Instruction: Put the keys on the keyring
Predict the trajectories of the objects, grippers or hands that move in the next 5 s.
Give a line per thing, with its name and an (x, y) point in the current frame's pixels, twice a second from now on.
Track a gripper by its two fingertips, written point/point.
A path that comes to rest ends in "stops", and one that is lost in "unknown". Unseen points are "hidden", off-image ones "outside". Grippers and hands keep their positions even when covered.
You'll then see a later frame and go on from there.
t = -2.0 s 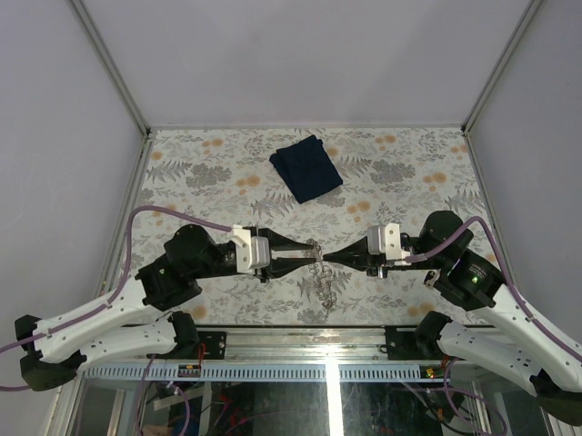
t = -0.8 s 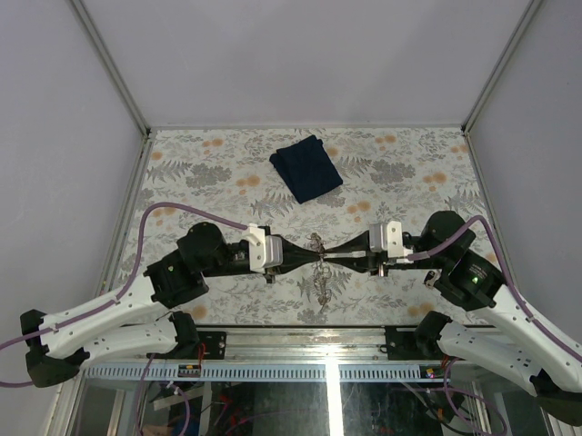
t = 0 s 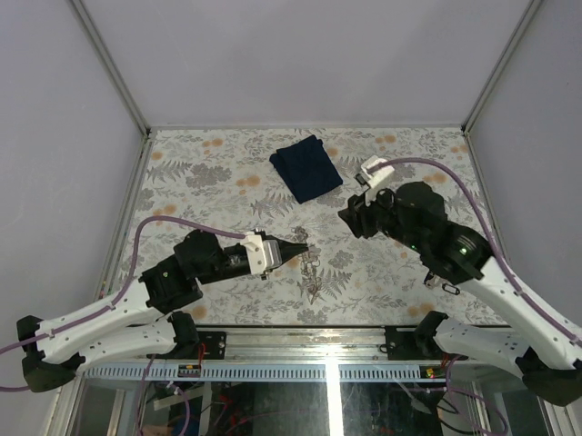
large metal keyring: (307, 262) (305, 262) (325, 255) (341, 251) (339, 257) (343, 256) (345, 255) (342, 255) stops
robot's left gripper: (310, 247)/(310, 248) (309, 246)/(309, 247) (323, 239)/(323, 239) (341, 233)/(341, 234) stops
robot's right gripper: (340, 211)/(350, 203) (371, 199)/(393, 203) (417, 212)/(437, 226) (435, 228)/(451, 245) (445, 229)/(457, 244) (444, 233)/(454, 244) (446, 234)/(454, 244) (450, 236)/(454, 242) (454, 240)/(454, 240) (455, 222)/(465, 235) (450, 230)/(463, 246)

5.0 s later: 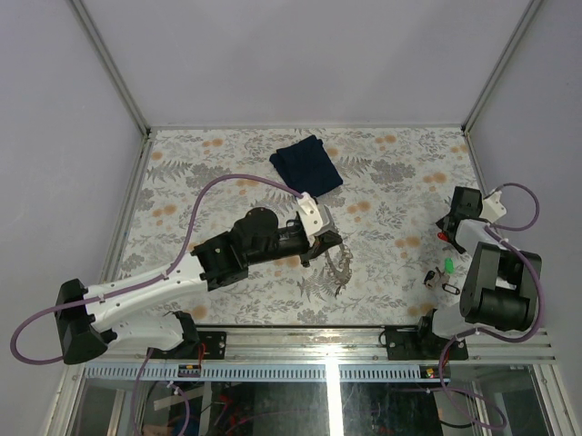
large metal keyring: (338, 256) (338, 255) (339, 255) (342, 256) (343, 256) (344, 257) (341, 256) (326, 254) (309, 249) (302, 249) (296, 253)
key with red tag: (444, 238) (444, 238) (443, 237) (443, 236) (443, 236) (438, 234) (433, 230) (415, 228) (371, 234) (354, 249) (353, 252)
robot's left gripper: (342, 237)/(342, 237) (342, 237)/(342, 237) (342, 237)/(342, 237) (342, 238)/(342, 238) (343, 238)/(343, 239) (343, 238)/(343, 239) (343, 239)/(343, 239) (330, 238)/(330, 238) (308, 232)/(309, 233) (299, 235)/(299, 235) (297, 239)/(298, 239)
robot's right gripper: (449, 230)/(462, 245) (453, 236)/(461, 246) (457, 239)/(457, 240) (462, 229)/(463, 231) (447, 231)/(459, 246) (446, 233)/(452, 241) (444, 234)/(444, 234) (427, 231)/(427, 231) (379, 232)/(379, 232) (367, 217)/(367, 217) (354, 243)/(365, 240)

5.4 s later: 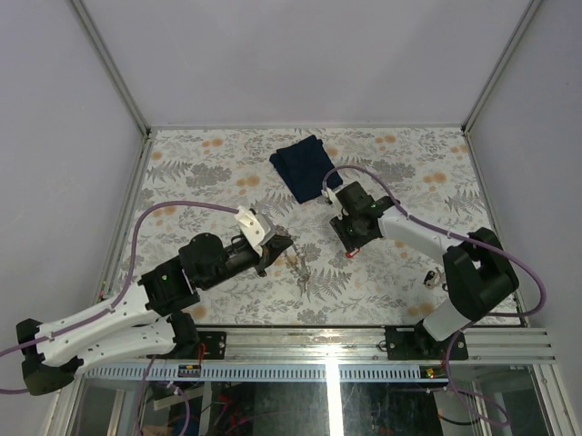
large metal keyring: (292, 255) (297, 256) (295, 256) (295, 256) (301, 258) (306, 260) (303, 257) (299, 253) (299, 241) (298, 238) (298, 235)
key with red tag: (353, 252) (352, 252) (350, 253) (347, 249) (339, 238) (331, 226) (332, 233) (333, 238) (330, 236) (326, 235) (321, 233)
robot's left gripper: (293, 240)/(293, 240) (294, 242)/(294, 242) (294, 242)/(294, 242) (293, 239)/(293, 240) (298, 237)/(298, 238) (307, 246)/(307, 246) (306, 246)/(306, 247) (303, 241)/(303, 241) (303, 229)/(303, 230) (304, 227)/(304, 227) (296, 227)/(296, 228)
robot's right gripper: (348, 249)/(358, 243) (352, 251)/(358, 246) (354, 250)/(355, 250) (351, 241)/(351, 241) (342, 217)/(342, 217) (328, 217)/(328, 217) (329, 219)/(329, 219) (332, 231)/(332, 231) (329, 229)/(329, 229) stops

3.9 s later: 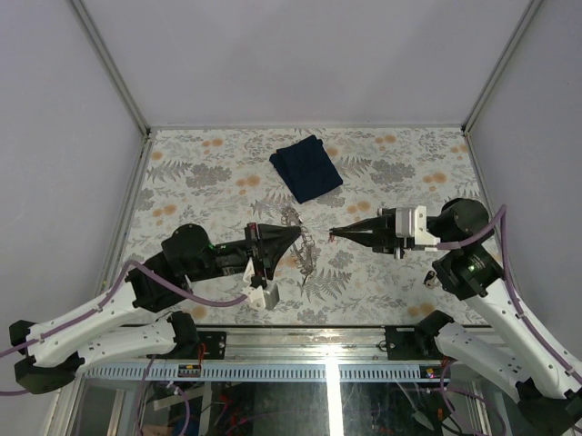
large metal keyring: (299, 242) (299, 238) (298, 235) (297, 233) (296, 235) (298, 234) (299, 230) (301, 229) (302, 228) (299, 231) (301, 233)
key with red tag: (331, 236) (326, 235) (322, 234) (318, 230) (316, 218) (311, 216) stops
robot's left gripper: (302, 231)/(302, 231) (304, 227)/(304, 227) (296, 228)/(296, 228) (297, 218)/(298, 218) (298, 214)/(298, 214) (299, 211)/(299, 212) stops
robot's right gripper: (330, 230)/(330, 230) (325, 229)/(325, 229) (326, 232)/(326, 232) (317, 220)/(317, 220) (313, 203)/(313, 203) (307, 204)/(307, 204) (305, 206)/(305, 206) (306, 203)/(306, 203) stops

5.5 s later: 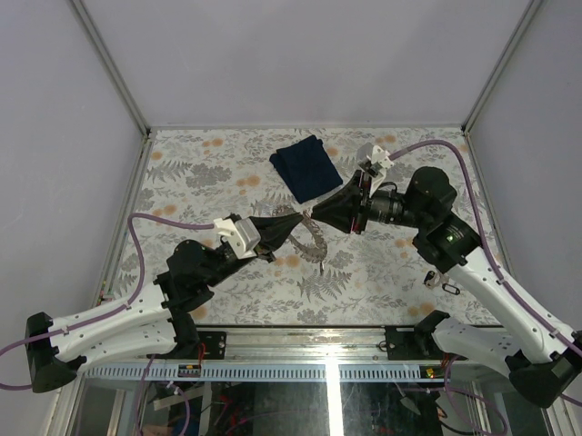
large metal keyring: (301, 234) (299, 239) (294, 237) (296, 258) (297, 256) (298, 262) (300, 261) (294, 256) (300, 253) (317, 247) (315, 254)
key with red tag: (307, 219) (302, 226) (301, 239) (300, 249) (301, 250) (302, 250) (303, 251) (303, 251) (311, 247) (331, 238) (333, 244)
robot's left gripper: (303, 215)/(304, 215) (298, 220)/(298, 220) (291, 229)/(291, 229) (294, 240)/(294, 241) (296, 239)/(296, 240) (296, 239)/(296, 239) (295, 238)/(295, 238) (295, 239)/(295, 240) (291, 227)/(292, 237) (288, 220)/(290, 229) (280, 227)/(284, 237)
robot's right gripper: (311, 214)/(313, 208) (325, 218)/(327, 209) (320, 232)/(320, 222) (311, 233)/(310, 221) (304, 238)/(302, 228) (302, 243)/(300, 235) (299, 244)/(298, 239) (297, 241)/(297, 241) (300, 237)/(300, 237) (325, 228)/(325, 228) (322, 237)/(322, 237)

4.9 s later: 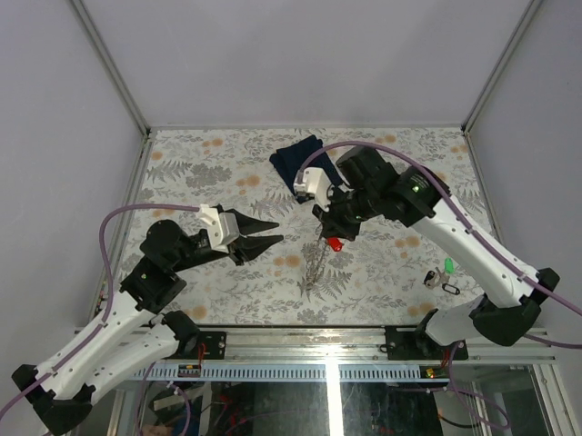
large metal keyring: (316, 253) (308, 257) (305, 261) (307, 265) (305, 265) (304, 265) (301, 265) (297, 266) stops
key with red tag: (334, 243) (331, 254) (325, 257) (321, 258) stops
robot's left gripper: (281, 225)/(284, 235) (280, 236)/(283, 244) (294, 246)/(295, 253) (302, 247)/(302, 254) (304, 245)/(304, 254) (304, 245)/(304, 254) (305, 245)/(305, 251) stops
robot's right gripper: (324, 235)/(324, 235) (319, 248)/(319, 248) (312, 250)/(312, 250) (310, 251)/(310, 251) stops

